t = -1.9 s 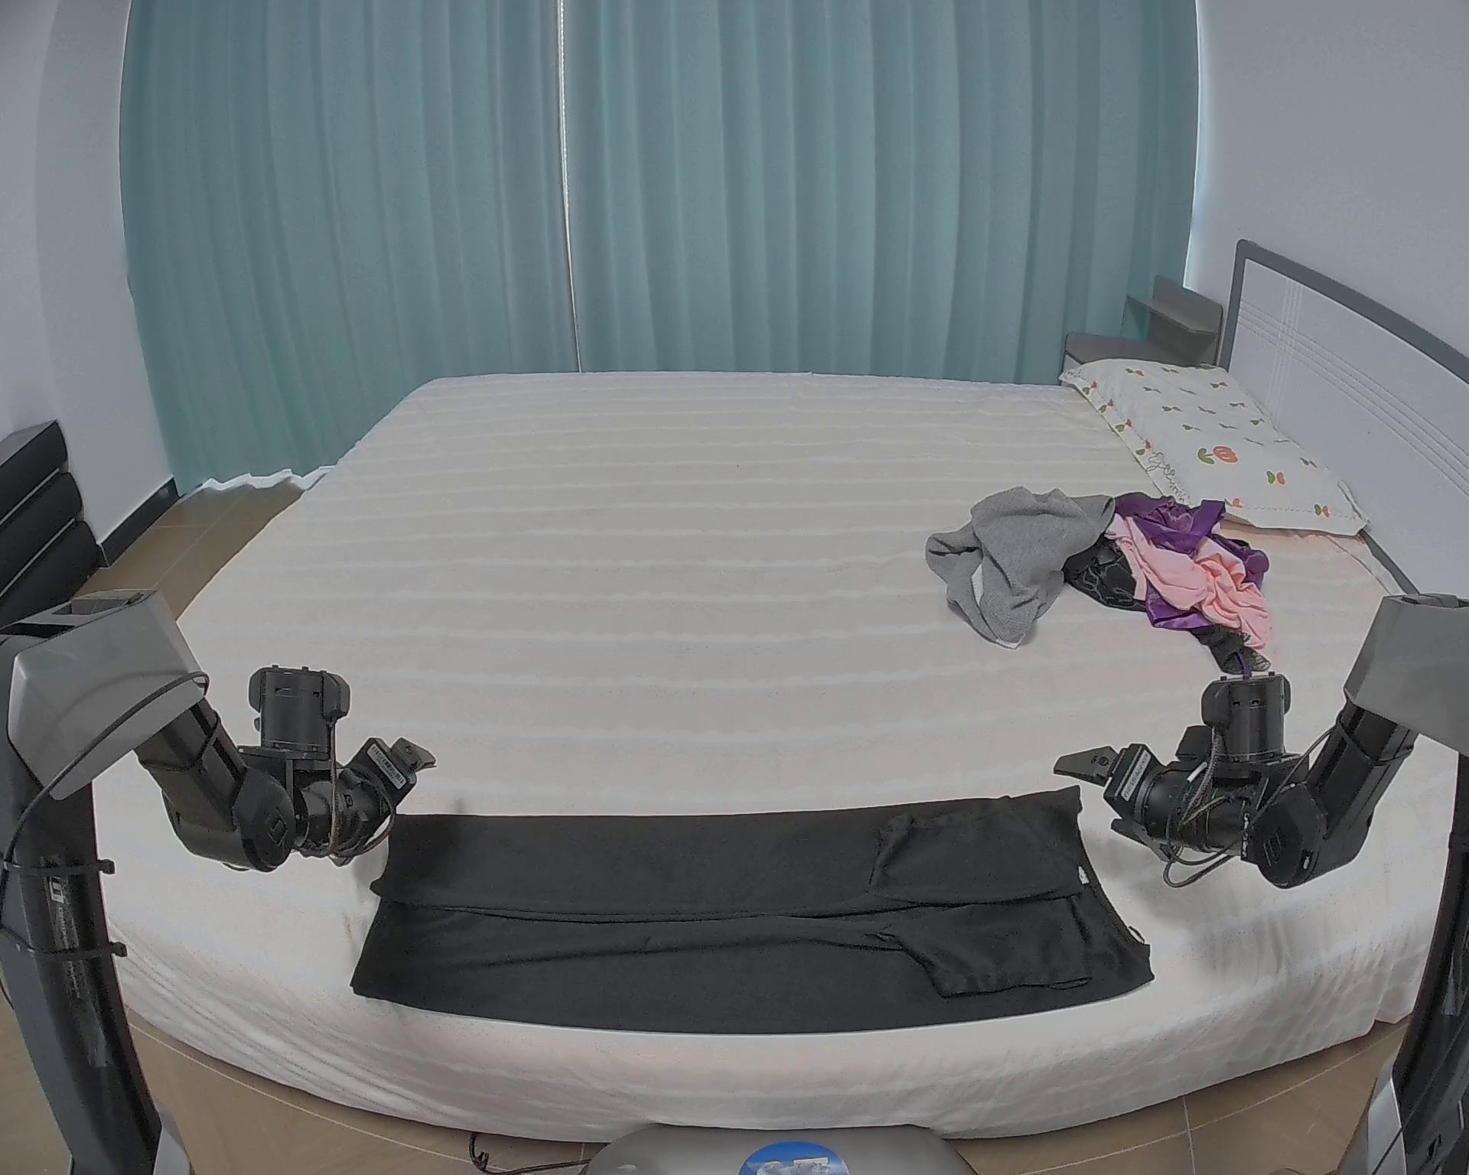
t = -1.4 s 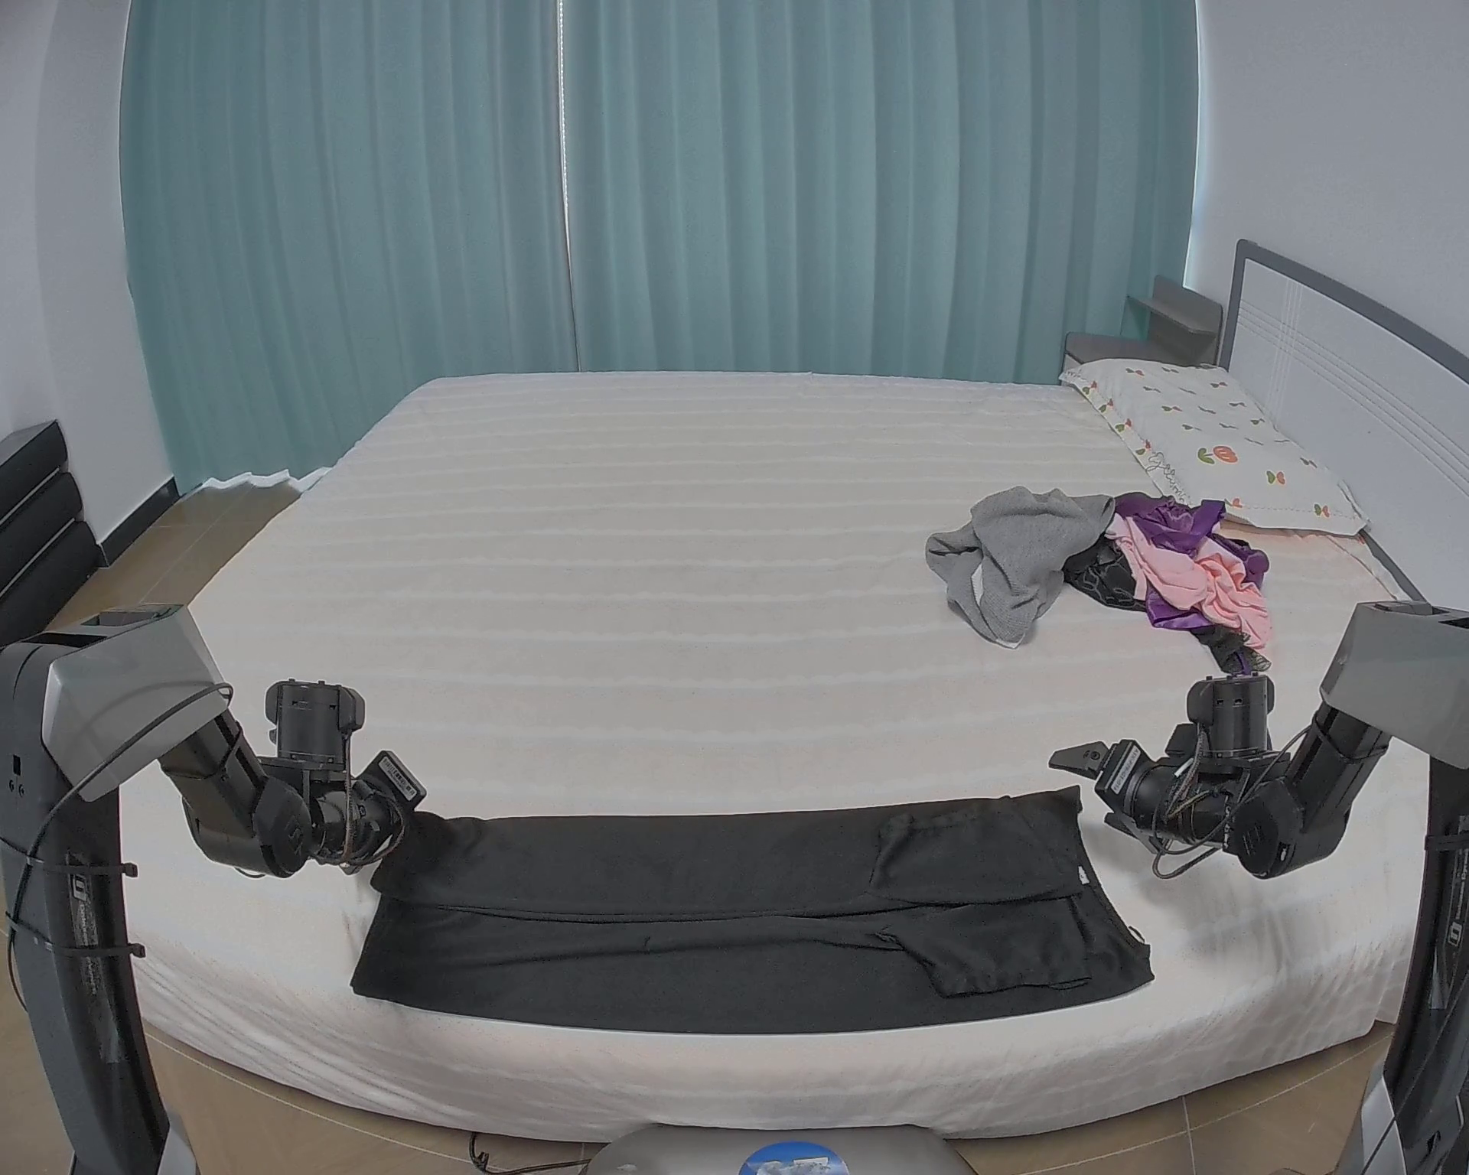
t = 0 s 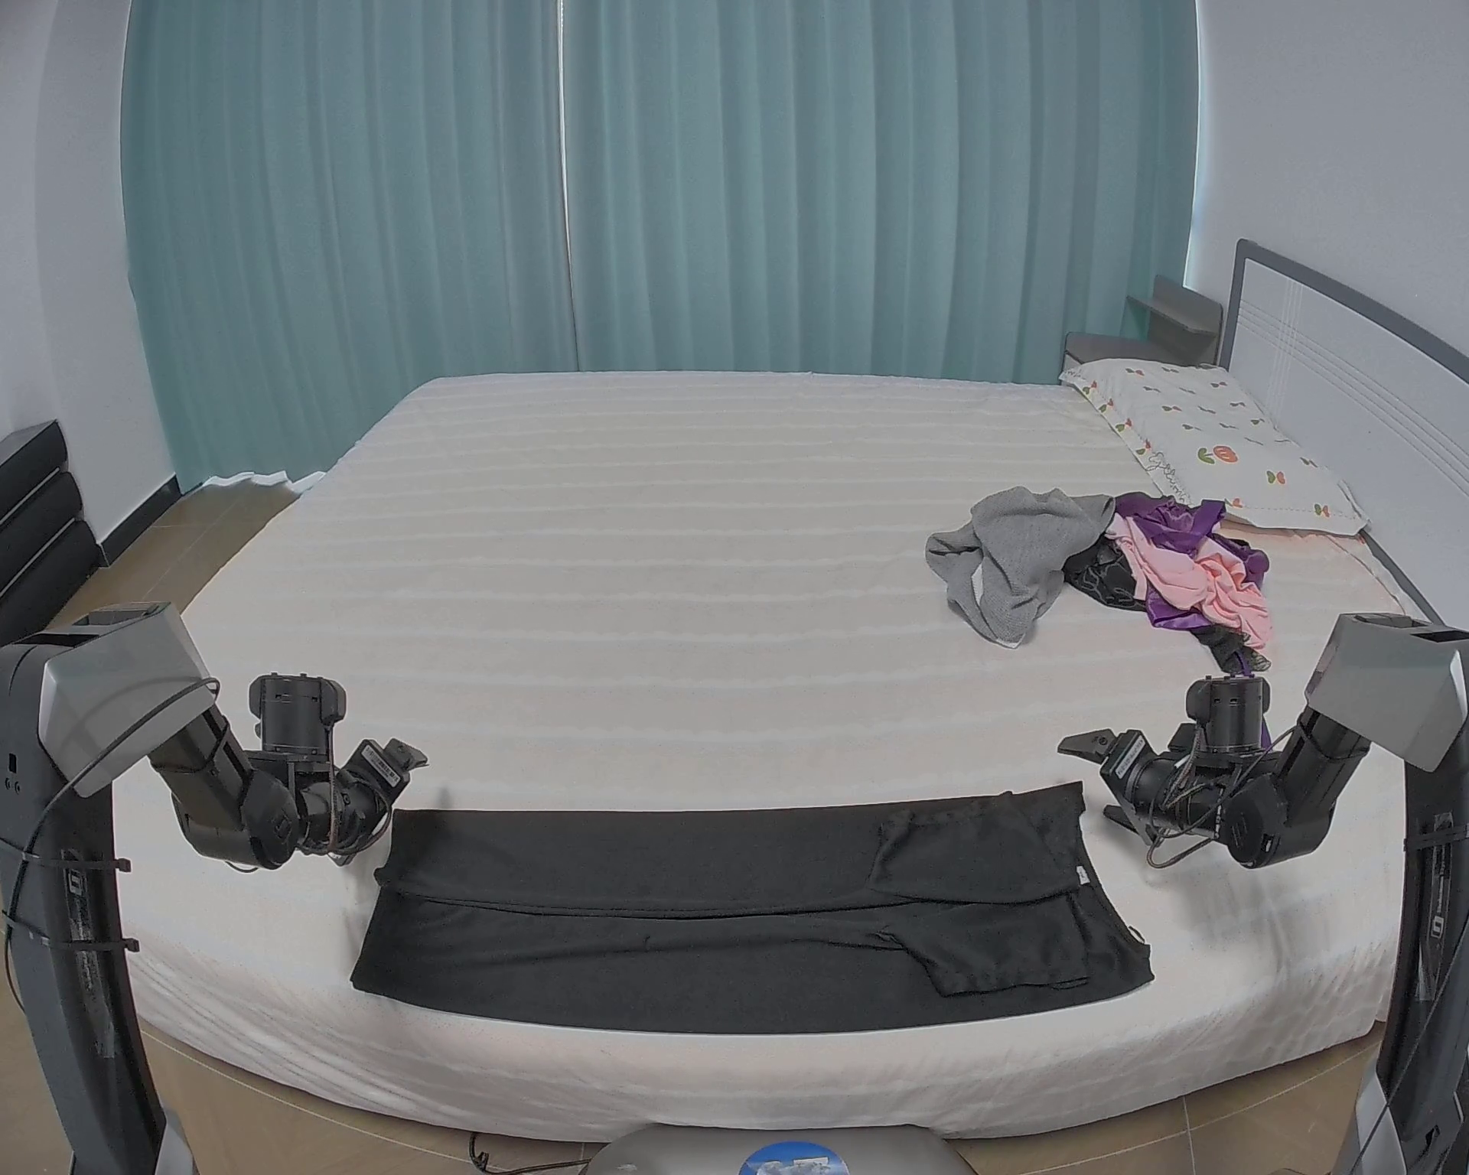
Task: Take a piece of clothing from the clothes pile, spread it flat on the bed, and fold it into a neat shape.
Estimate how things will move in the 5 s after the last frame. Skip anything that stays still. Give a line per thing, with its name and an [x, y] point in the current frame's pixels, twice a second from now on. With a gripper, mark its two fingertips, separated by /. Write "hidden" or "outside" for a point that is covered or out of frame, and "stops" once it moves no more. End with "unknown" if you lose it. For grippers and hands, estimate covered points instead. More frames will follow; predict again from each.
black trousers: [757, 913] [757, 913] [757, 913] [757, 913] [757, 913] [756, 913] [764, 895] [751, 893] [712, 895] [654, 897] [604, 897]
robot's left gripper: [369, 832]/[421, 763] [388, 843]/[448, 792] [383, 875]/[451, 841] [387, 890]/[459, 865] [420, 884]/[426, 882] [416, 874]/[421, 872] [420, 852]/[425, 849] [445, 848]/[450, 845] [475, 826]/[481, 822] [534, 805]/[541, 802] [596, 782]/[603, 779]

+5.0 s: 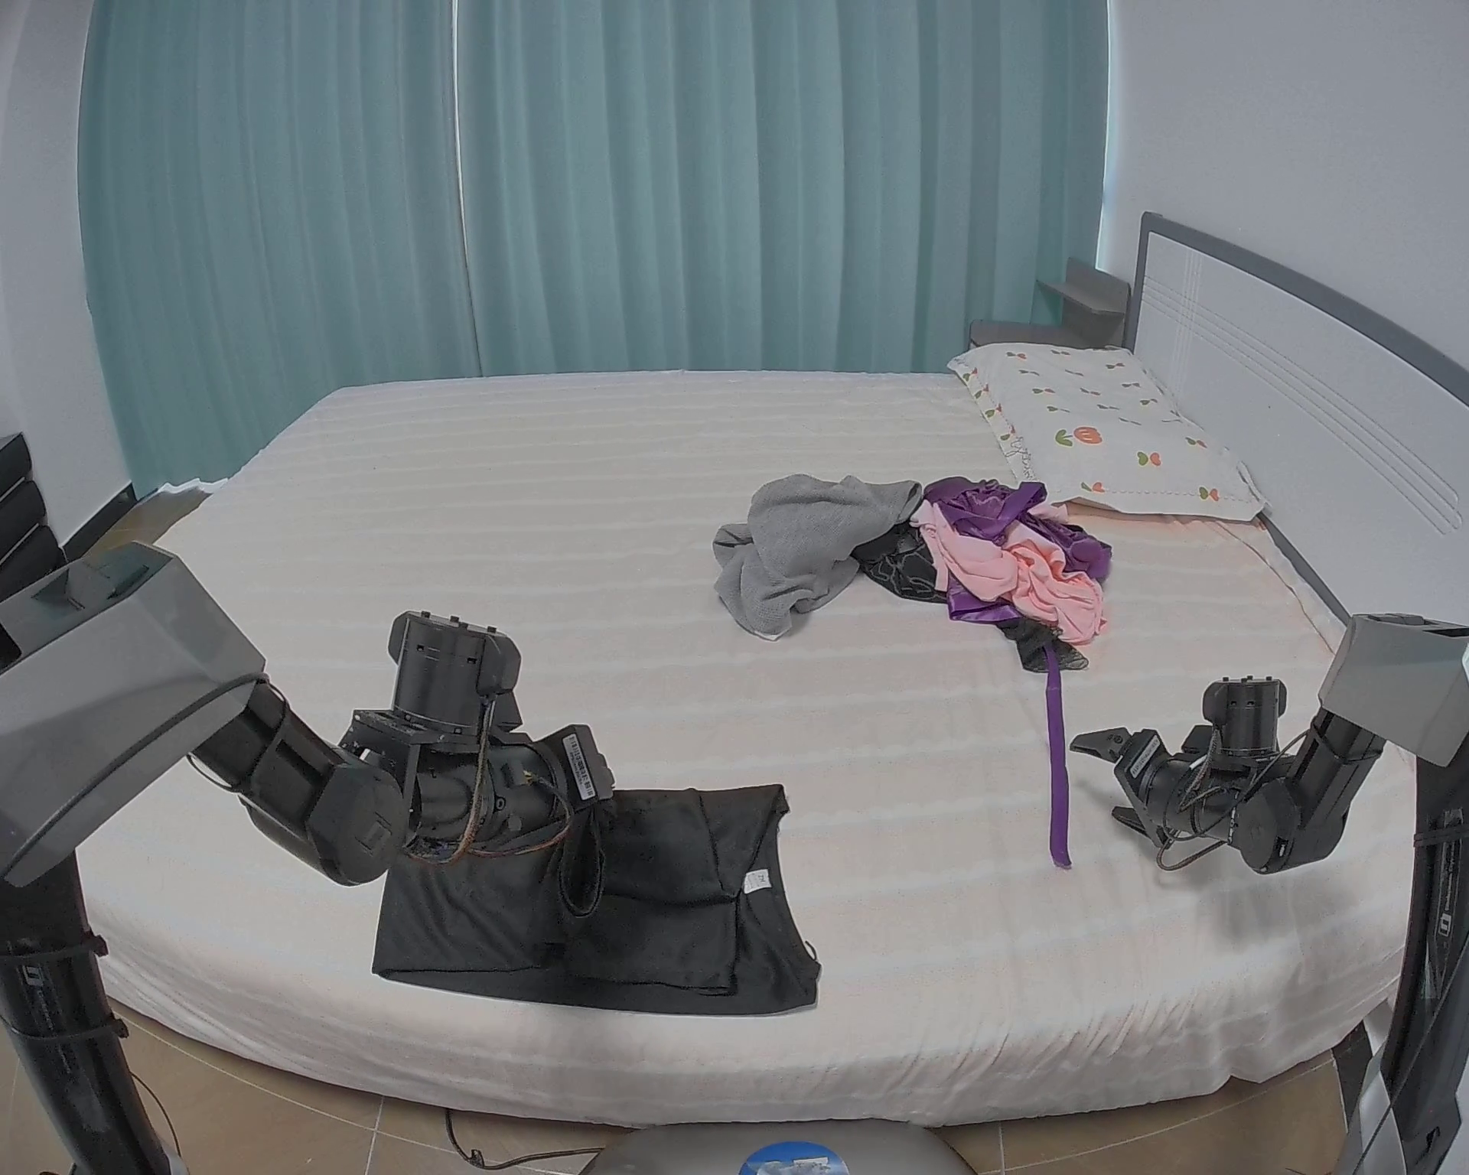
black trousers: [604, 897] [604, 905] [609, 911] [612, 911] [613, 911] [640, 913] [744, 916] [792, 923] stops
robot's left gripper: [596, 782]/[603, 779] [653, 793]/[661, 790] [721, 819]/[729, 816] [685, 842]/[784, 802] [582, 833]/[670, 769] [523, 852]/[581, 770] [492, 876]/[546, 796] stops
robot's right gripper: [1074, 749]/[1114, 814] [1073, 751]/[1114, 815] [1072, 753]/[1113, 816] [1072, 753]/[1113, 817] [1041, 763]/[1086, 826] [905, 822]/[968, 867] [871, 888]/[944, 913] [894, 937]/[970, 946] [905, 953]/[981, 959] [920, 971]/[959, 972] [962, 959]/[966, 959]

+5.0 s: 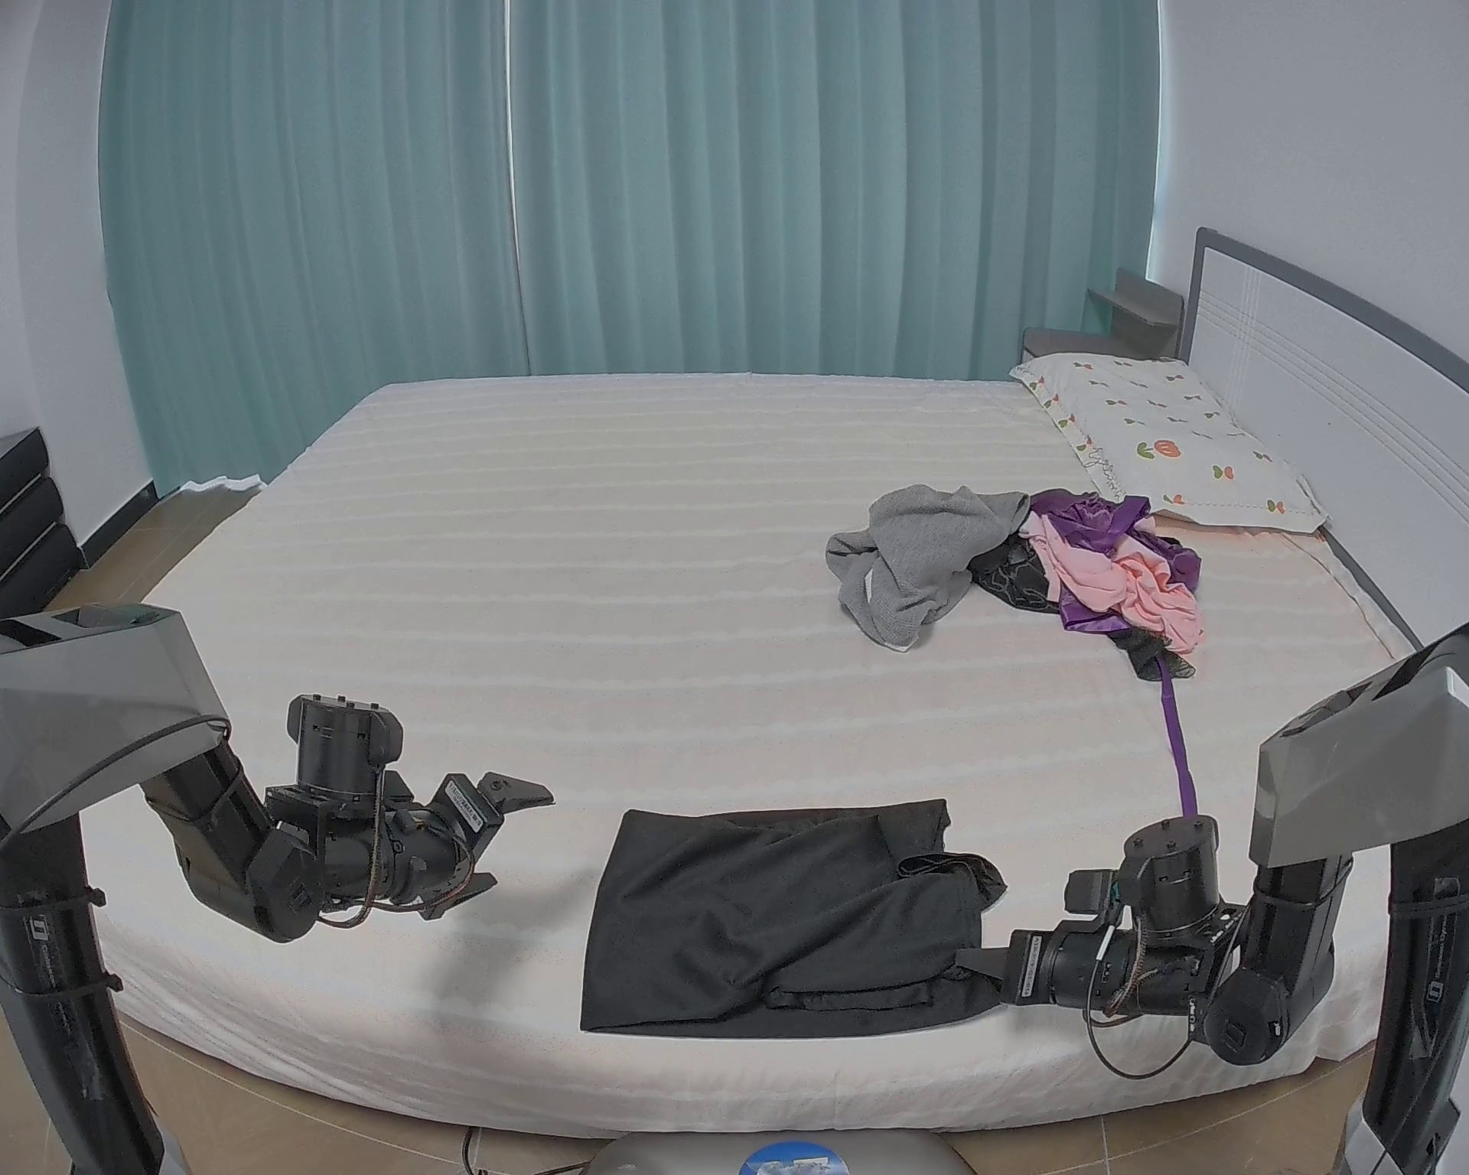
robot's right gripper: [962, 959]/[966, 959] [984, 959]/[988, 959] [942, 941]/[1015, 941] [956, 964]/[968, 964] [988, 950]/[992, 949] [987, 973]/[1027, 965] [936, 899]/[1010, 898] [855, 911]/[928, 914] [893, 810]/[959, 829] [920, 787]/[982, 812] [953, 806]/[956, 807]

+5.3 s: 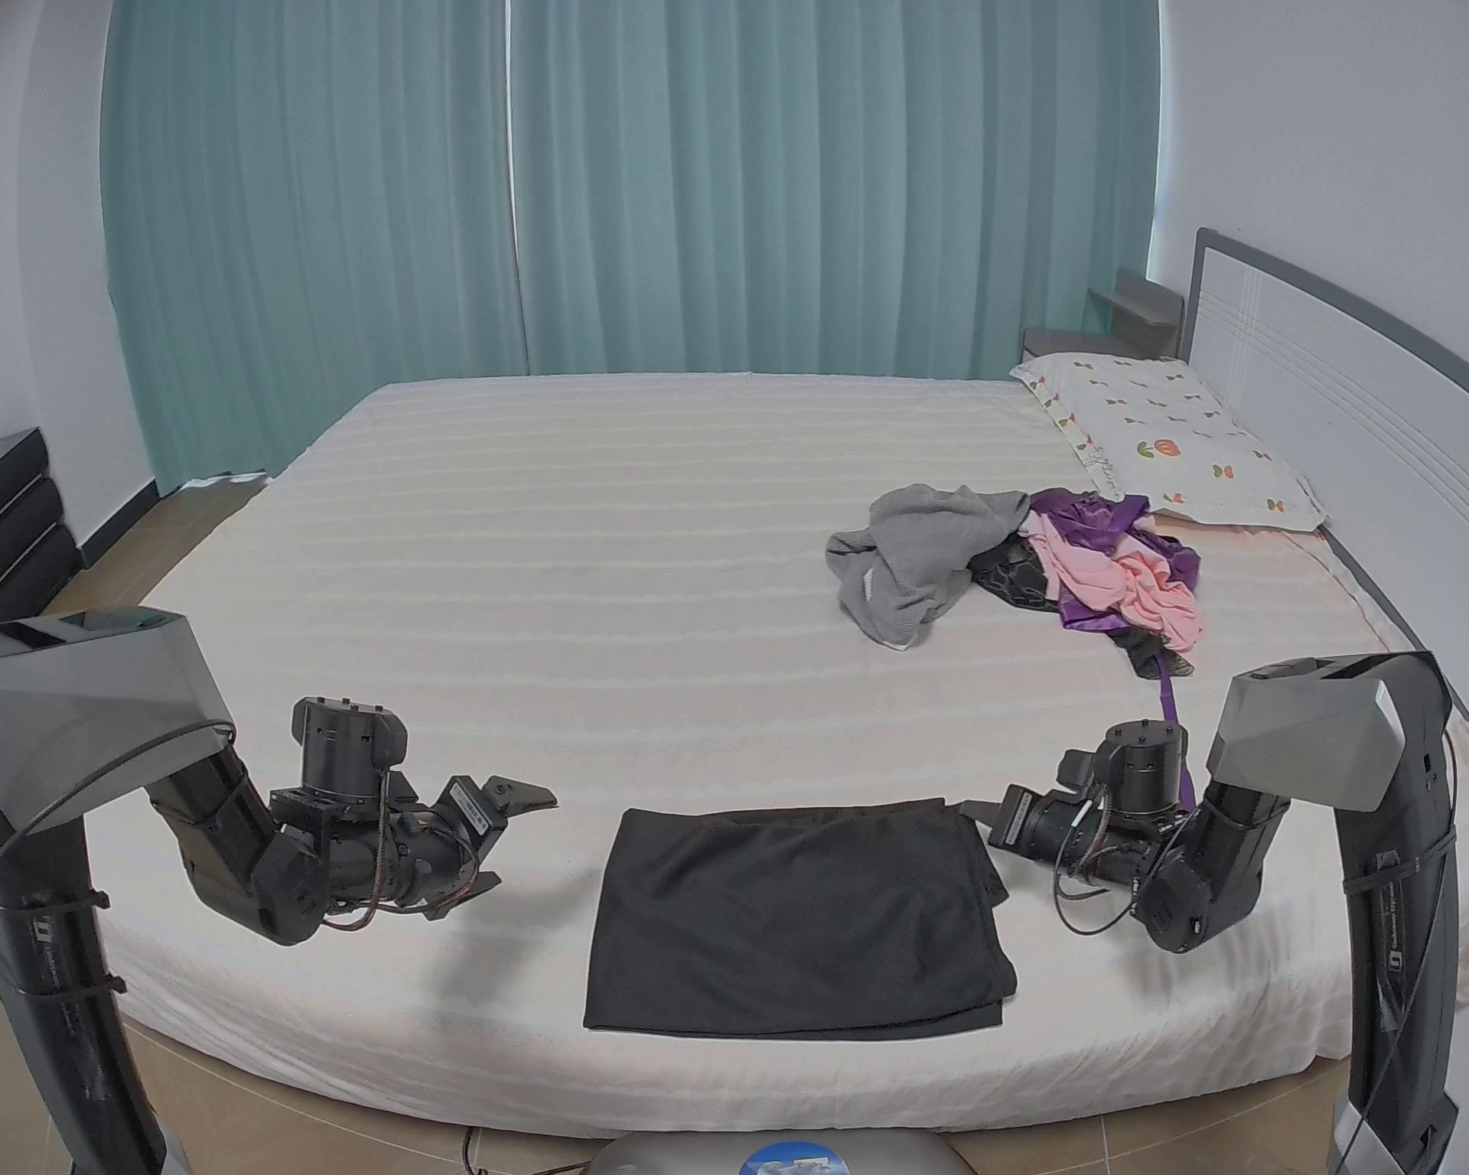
robot's left gripper: [496, 874]/[552, 800] [515, 850]/[569, 774] [582, 826]/[652, 767] [603, 822]/[676, 769] [636, 816]/[651, 807] [613, 802]/[617, 799] [605, 805]/[617, 796] [571, 828]/[637, 762] [559, 827]/[615, 749] stops
robot's right gripper: [971, 809]/[974, 810] [986, 793]/[989, 795] [985, 788]/[988, 790] [984, 788]/[987, 790] [984, 785]/[988, 787] [984, 781]/[987, 783] [976, 790]/[979, 792] [966, 813]/[1019, 848] [961, 936]/[1021, 954] [955, 950]/[1018, 964] [997, 963]/[1000, 963]

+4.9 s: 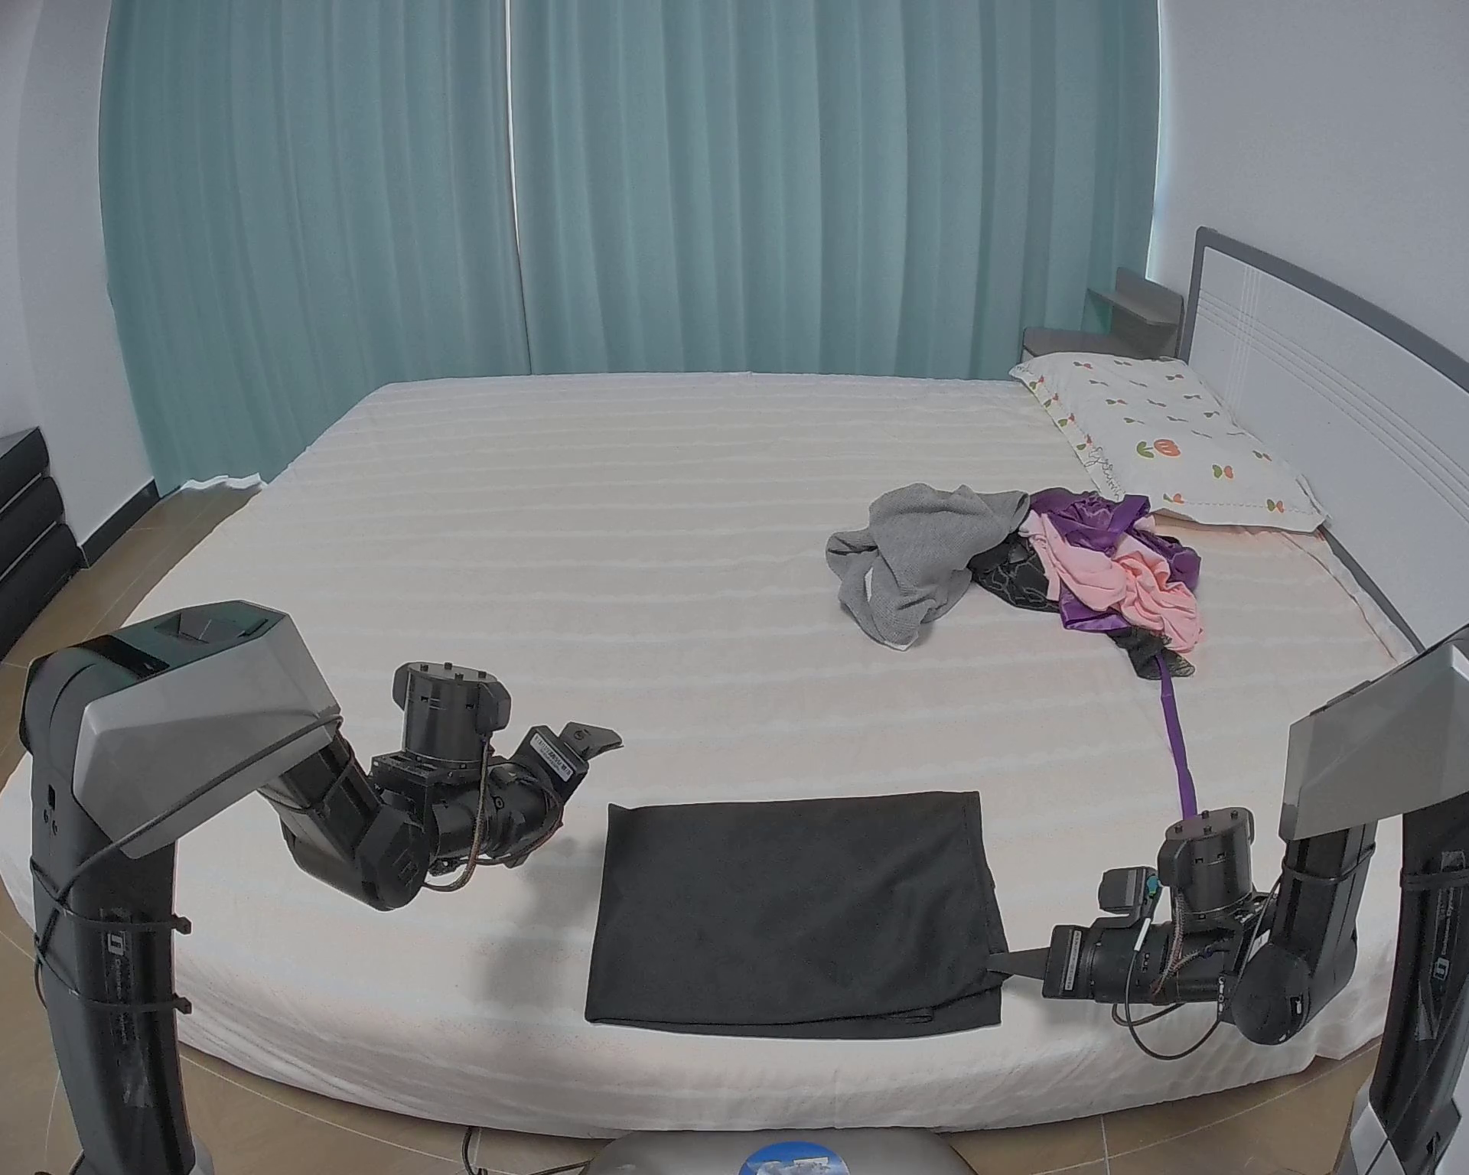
robot's left gripper: [558, 821]/[615, 743] [558, 822]/[615, 744] [559, 822]/[616, 744] [559, 820]/[616, 743] [559, 819]/[616, 741] [560, 818]/[617, 740] [560, 819]/[618, 741] [565, 854]/[637, 792] [580, 892]/[663, 847] [589, 907]/[678, 871] [625, 900]/[642, 894]
robot's right gripper: [993, 964]/[997, 964] [1006, 963]/[1009, 963] [1008, 975]/[1018, 974] [971, 901]/[1035, 907] [947, 792]/[1005, 826] [963, 797]/[974, 805] [974, 794]/[977, 796] [989, 764]/[1040, 811] [1008, 786]/[1057, 834] stops

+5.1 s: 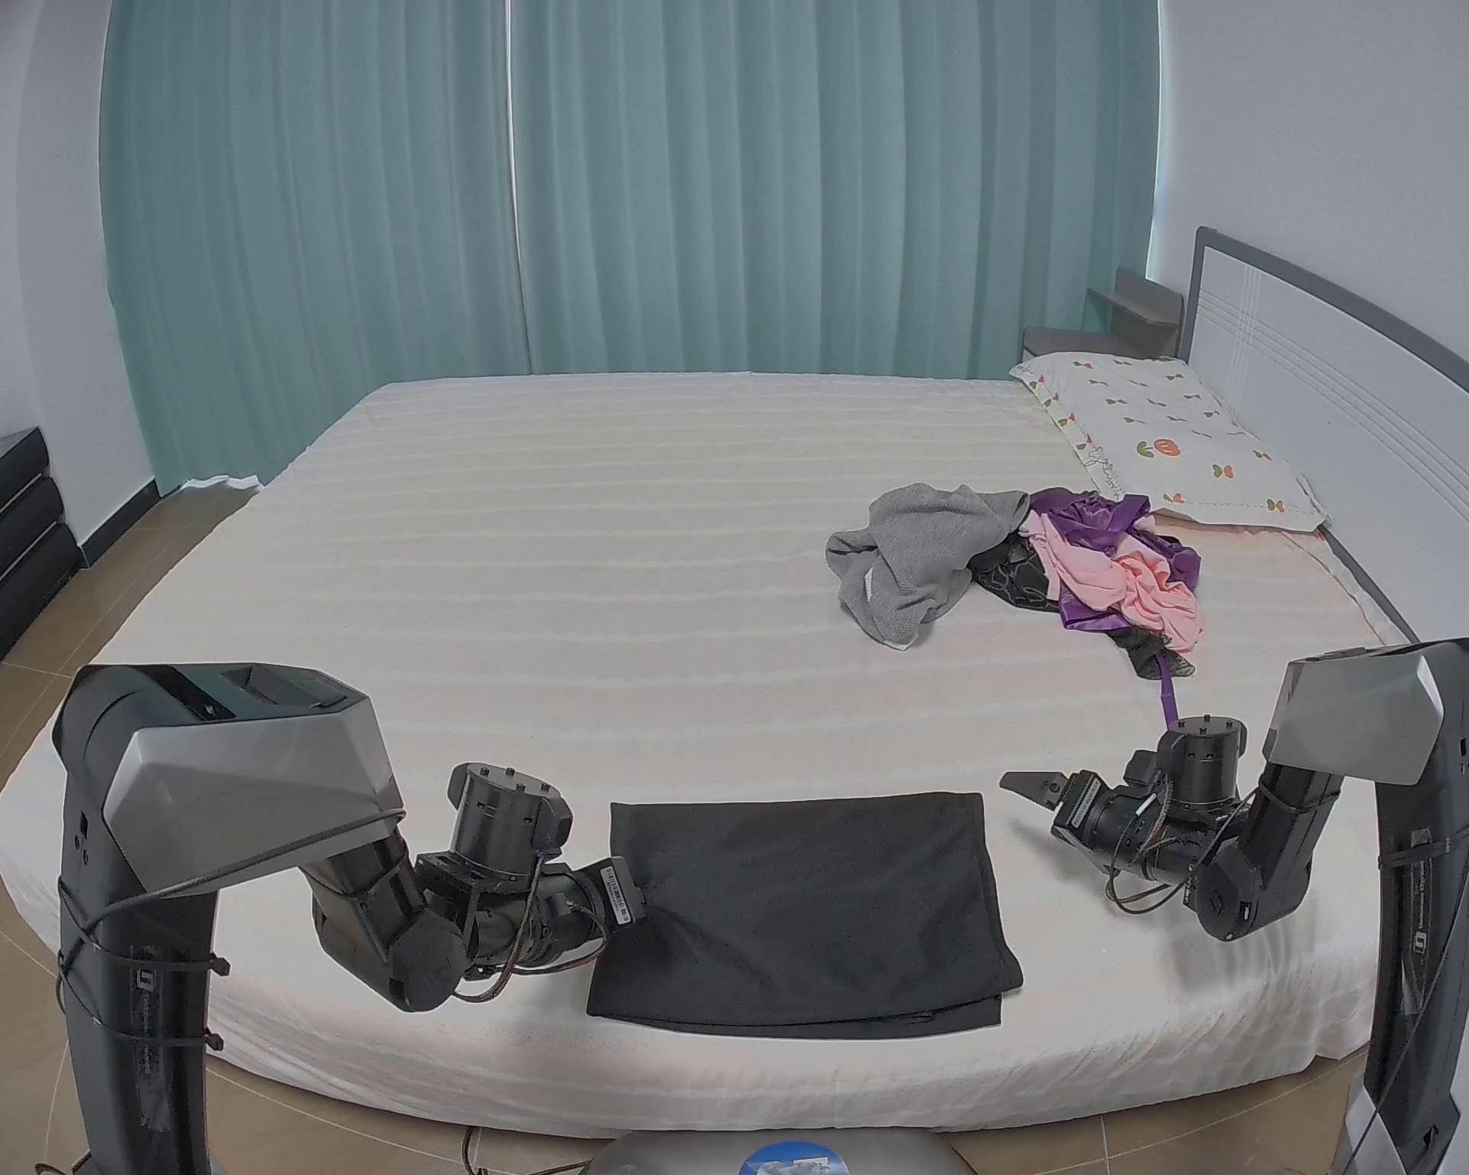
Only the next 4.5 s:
black trousers: [801, 916] [801, 916] [801, 914] [813, 916] [824, 918] [823, 918] [819, 920] [819, 921] [823, 934] [824, 936]
robot's left gripper: [631, 899]/[636, 897] [630, 899]/[635, 897] [635, 887]/[640, 884] [634, 889]/[640, 887] [633, 891]/[638, 888] [632, 892]/[637, 890] [625, 897]/[630, 895] [626, 899]/[632, 896] [632, 914]/[638, 912] [602, 933]/[679, 899]

